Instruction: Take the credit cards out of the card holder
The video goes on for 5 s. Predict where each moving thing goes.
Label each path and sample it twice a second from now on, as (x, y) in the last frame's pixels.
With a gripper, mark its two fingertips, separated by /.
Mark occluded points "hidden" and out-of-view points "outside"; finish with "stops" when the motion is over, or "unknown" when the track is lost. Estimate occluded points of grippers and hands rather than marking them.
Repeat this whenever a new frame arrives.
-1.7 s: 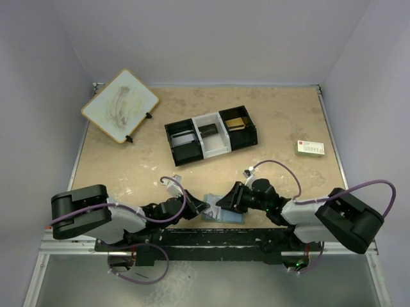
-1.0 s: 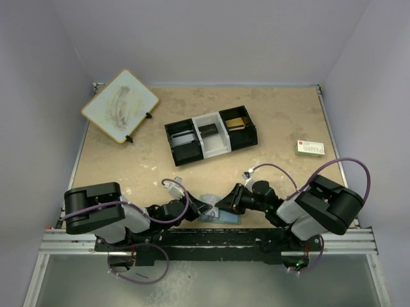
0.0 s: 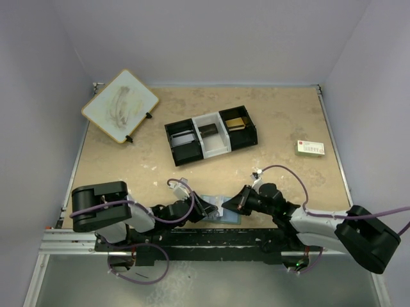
silver credit card: (216, 207) (218, 206) (220, 204) (222, 204) (224, 203) (226, 186) (218, 165) (202, 148) hidden hidden hidden
robot's left gripper: (213, 209)/(217, 207) (212, 209)/(216, 208) (216, 208)/(218, 208) (217, 209)/(218, 208) (216, 209)/(218, 209) (187, 182)/(202, 181) (132, 158)/(150, 153) (110, 156)/(128, 148) (103, 157)/(122, 147) stops
robot's right gripper: (222, 205)/(222, 205) (225, 205)/(225, 205) (226, 202)/(226, 202) (223, 205)/(223, 205) (224, 205)/(224, 205) (226, 185)/(226, 185) (221, 169)/(221, 169) (203, 149)/(203, 149) (187, 135)/(187, 135) (185, 133)/(185, 133) (183, 132)/(183, 132)

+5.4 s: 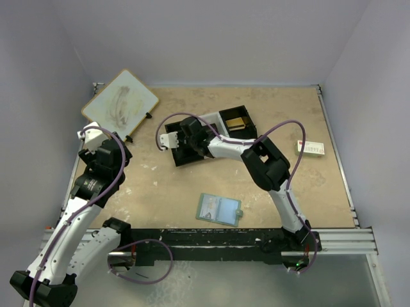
robot's left gripper: (100, 157)/(119, 147) (102, 157)/(121, 147) (103, 157)/(122, 148) (104, 157)/(123, 148) (104, 157)/(122, 148) (104, 157)/(122, 148) (104, 157)/(123, 148) (105, 157)/(123, 148) (106, 157)/(125, 148) (150, 163)/(165, 159) (185, 188)/(198, 188)
robot's right gripper: (183, 135)/(183, 134) (182, 140)/(182, 134) (182, 140)/(182, 134) (176, 120)/(176, 120) (180, 146)/(180, 146) (183, 147)/(183, 147) (184, 144)/(184, 144) (185, 141)/(185, 141) (194, 129)/(200, 127) (218, 185)/(224, 185) (213, 194)/(217, 194)

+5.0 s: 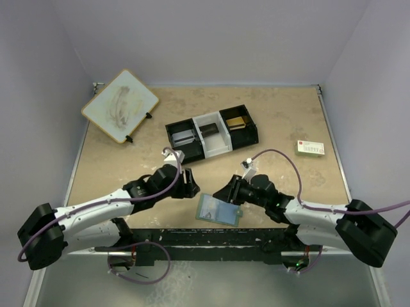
silver credit card: (209, 207) (209, 207) (210, 208) (211, 208) (213, 208) (217, 209) (218, 210) (219, 209) (221, 208) (221, 208) (224, 207)
robot's left gripper: (187, 188)/(199, 189) (198, 200)/(206, 202) (203, 205)/(206, 206) (204, 204)/(205, 204) (203, 203)/(204, 203) (203, 203)/(204, 203) (209, 197)/(214, 198) (214, 206)/(216, 207) (211, 205)/(213, 206) stops
robot's right gripper: (213, 195)/(217, 196) (214, 205)/(218, 206) (212, 204)/(214, 204) (213, 204)/(215, 205) (217, 206)/(217, 206) (223, 207)/(223, 207) (224, 209)/(224, 209) (222, 208)/(222, 208) (227, 206)/(228, 206) (225, 207)/(225, 207) (231, 206)/(231, 206)

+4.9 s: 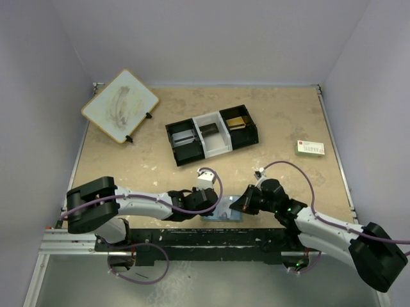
teal card holder: (222, 208) (222, 206) (222, 204) (222, 202) (222, 202) (222, 201) (222, 201) (222, 202) (222, 202) (223, 200) (225, 199)
silver credit card: (224, 207) (225, 205) (226, 202) (226, 201) (226, 201) (225, 201) (226, 201) (228, 200) (229, 199) (229, 197) (230, 195)
robot's left gripper: (211, 205)/(212, 206) (210, 204)/(211, 205) (214, 198)/(219, 199) (218, 203)/(219, 204) (218, 203)/(219, 204) (217, 203)/(218, 203) (217, 203)/(218, 203) (216, 203)/(217, 203) (208, 202)/(214, 203) stops
robot's right gripper: (230, 206)/(230, 206) (231, 202)/(231, 202) (232, 200)/(232, 200) (230, 199)/(230, 199) (226, 201)/(227, 202) (227, 201)/(227, 201) (226, 200)/(227, 201) (228, 200)/(228, 200) (230, 199)/(230, 199) (229, 198)/(229, 198) (232, 196)/(232, 196)

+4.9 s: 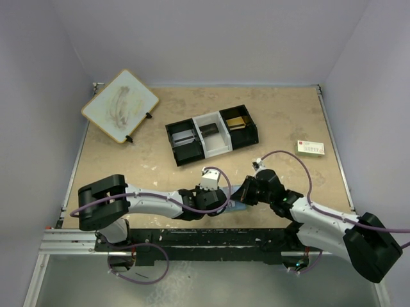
silver credit card: (229, 196) (233, 187) (226, 165) (209, 137) (187, 137) hidden hidden hidden hidden hidden (184, 137)
robot's left gripper: (209, 201)/(214, 202) (207, 200)/(212, 201) (189, 182)/(205, 184) (123, 154)/(142, 147) (109, 154)/(128, 145) stops
robot's right gripper: (231, 197)/(231, 197) (236, 190)/(236, 190) (233, 169)/(233, 169) (215, 140)/(215, 140) (190, 132)/(190, 132) (186, 133)/(186, 133) (185, 133)/(185, 133) (185, 135)/(184, 132) (186, 143)/(185, 135) (185, 131)/(186, 122) (213, 114)/(228, 102)

